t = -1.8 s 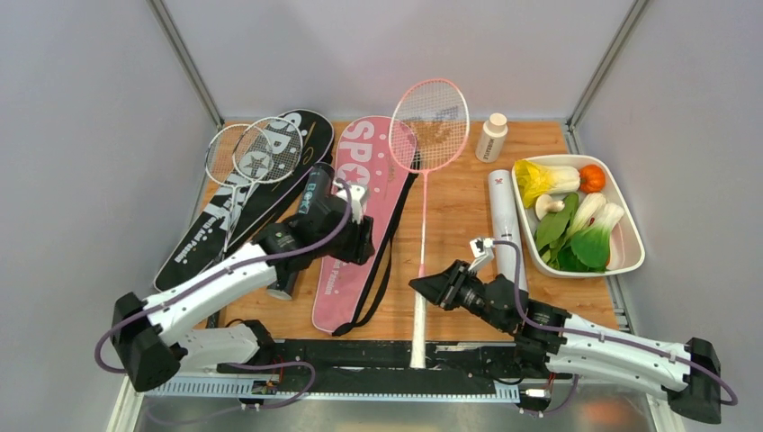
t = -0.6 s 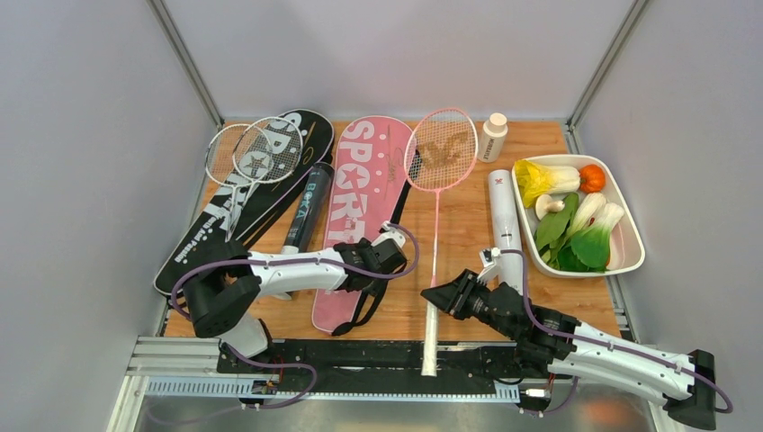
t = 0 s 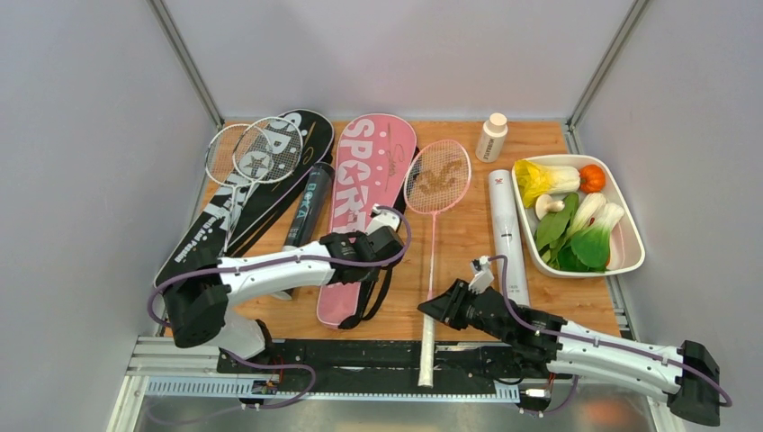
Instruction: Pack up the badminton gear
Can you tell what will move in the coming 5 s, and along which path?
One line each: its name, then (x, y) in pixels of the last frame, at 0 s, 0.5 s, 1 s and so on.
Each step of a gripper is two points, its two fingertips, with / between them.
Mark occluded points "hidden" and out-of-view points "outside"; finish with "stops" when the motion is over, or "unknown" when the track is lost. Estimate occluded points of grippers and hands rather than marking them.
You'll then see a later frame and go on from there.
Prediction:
pink badminton racket: (434, 252) (427, 253) (404, 254) (398, 238) (377, 222) (371, 216) (370, 216) (370, 216) (377, 226) (381, 242) (382, 252)
pink racket bag: (366, 211) (367, 209) (367, 211) (367, 210) (366, 211) (364, 214) (363, 217) (362, 221) (367, 230) stops
robot's left gripper: (367, 264)/(367, 264) (366, 256)/(366, 256) (365, 263)/(365, 263) (367, 266)/(367, 266) (368, 271)/(368, 271) (366, 277)/(366, 277) (359, 279)/(359, 279) (358, 278)/(358, 278) (366, 286)/(366, 286) stops
robot's right gripper: (420, 309)/(423, 310) (415, 308)/(417, 309) (396, 309)/(399, 311) (393, 291)/(396, 292) (371, 267)/(375, 269) (364, 254)/(368, 255) (356, 255)/(361, 257) (353, 251)/(359, 254) (361, 255)/(375, 259) (370, 284)/(383, 284) (385, 304)/(393, 303)

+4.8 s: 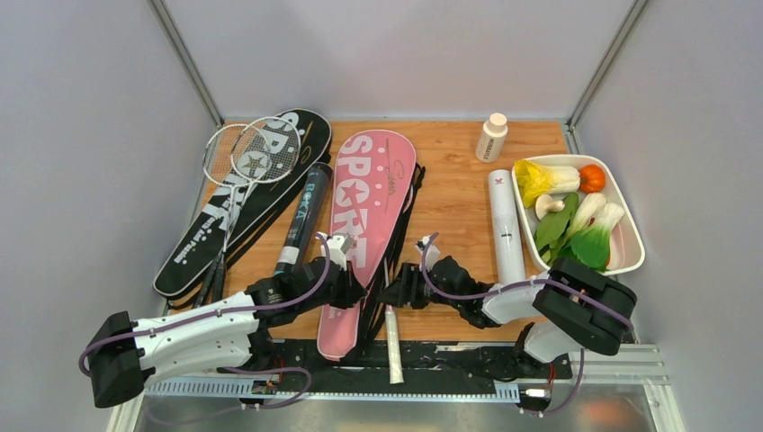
pink badminton racket: (383, 253) (381, 252) (379, 251) (375, 237) (371, 225) (371, 227) hidden hidden hidden hidden hidden
robot's left gripper: (366, 290)/(366, 290) (366, 289)/(366, 289) (366, 289)/(366, 289) (366, 288)/(366, 288) (366, 283)/(366, 283) (366, 284)/(366, 284) (366, 285)/(366, 285) (365, 284)/(365, 284) (359, 292)/(363, 292) (358, 291)/(362, 291) (356, 242)/(368, 242)
robot's right gripper: (376, 297)/(389, 297) (382, 303)/(392, 303) (381, 308)/(382, 308) (373, 276)/(377, 277) (362, 266)/(366, 268) (359, 269)/(367, 272) (354, 270)/(358, 273) (347, 267)/(356, 274) (366, 278)/(368, 279) (383, 264)/(397, 266) (403, 183)/(420, 185)

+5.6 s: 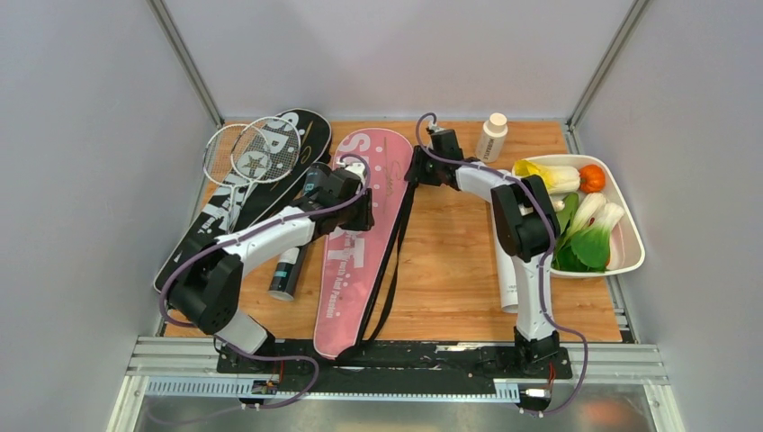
robot's left gripper: (363, 222)/(374, 222) (355, 231)/(365, 232) (376, 250)/(391, 261) (365, 277)/(380, 288) (369, 280)/(386, 292) (370, 278)/(387, 291) (372, 280)/(389, 293) (374, 286)/(391, 298) (376, 290)/(390, 299) (378, 294)/(378, 294) (364, 282)/(364, 282)
robot's right gripper: (407, 178)/(419, 180) (420, 176)/(420, 176) (424, 189)/(433, 191) (418, 216)/(427, 218) (422, 226)/(423, 226) (435, 231)/(435, 231) (441, 228)/(441, 228) (443, 230)/(443, 230) (443, 228)/(443, 228) (433, 221)/(437, 221) (391, 225)/(406, 231)

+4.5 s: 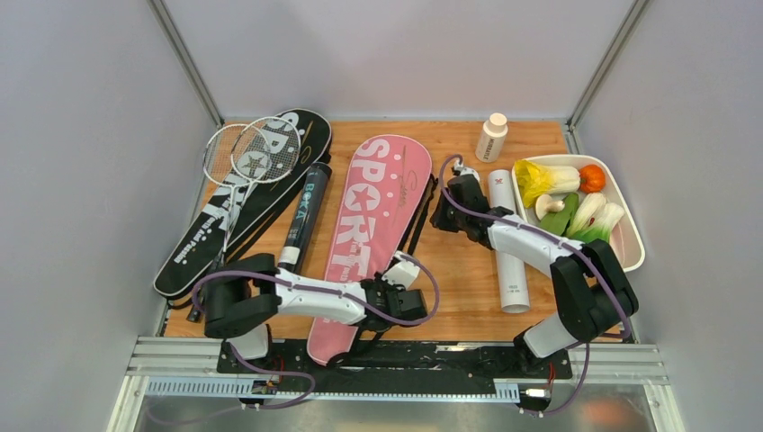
robot's left gripper: (376, 293)/(376, 293) (364, 282)/(364, 282) (364, 285)/(365, 285) (354, 277)/(374, 289) (354, 288)/(356, 289) (358, 292)/(358, 292) (358, 292)/(358, 292) (359, 291)/(360, 292) (359, 274)/(381, 289) (373, 283)/(395, 301) (359, 294)/(370, 302)
robot's right gripper: (432, 219)/(436, 220) (389, 226)/(404, 233) (381, 241)/(382, 241) (367, 218)/(367, 218) (367, 216)/(379, 224) (391, 220)/(412, 227) (390, 215)/(413, 222) (394, 214)/(395, 214) (388, 214)/(388, 214) (392, 217)/(392, 217) (396, 213)/(396, 213)

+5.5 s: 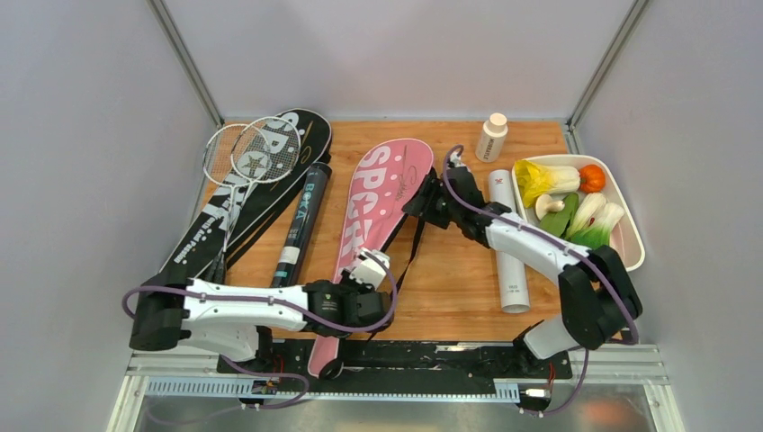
robot's left gripper: (355, 291)/(355, 291) (350, 284)/(350, 284) (347, 280)/(347, 280) (342, 281)/(342, 281) (343, 281)/(343, 281) (344, 281)/(344, 281) (344, 282)/(344, 282) (344, 280)/(344, 280) (345, 282)/(345, 282) (338, 278)/(338, 278) (336, 277)/(336, 277)
robot's right gripper: (406, 208)/(422, 214) (435, 186)/(446, 184) (425, 196)/(436, 195) (436, 195)/(441, 196) (442, 179)/(444, 179) (437, 171)/(449, 174) (434, 173)/(442, 174) (419, 190)/(428, 188) (424, 187)/(434, 186) (432, 183)/(432, 182) (440, 168)/(440, 168)

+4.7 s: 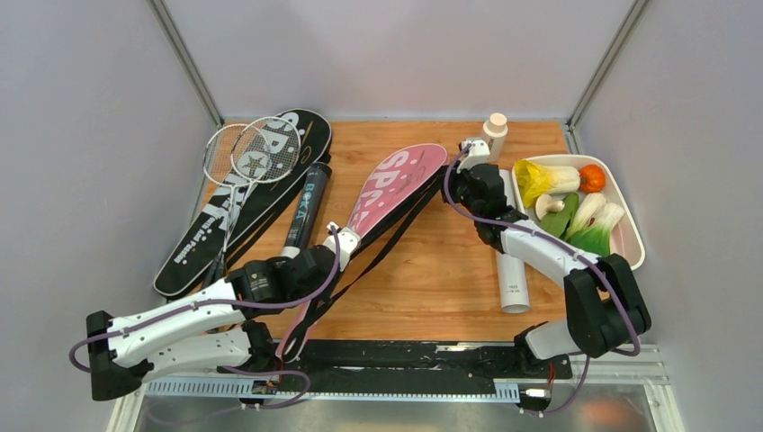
robot's right gripper: (440, 179)/(440, 179) (426, 155)/(427, 155) (411, 158)/(418, 160) (412, 151)/(431, 151) (437, 155)/(452, 149) (448, 183)/(463, 170) (445, 170)/(459, 156) (441, 166)/(452, 152) (445, 157)/(449, 151) (446, 156)/(446, 156) (440, 159)/(440, 159)

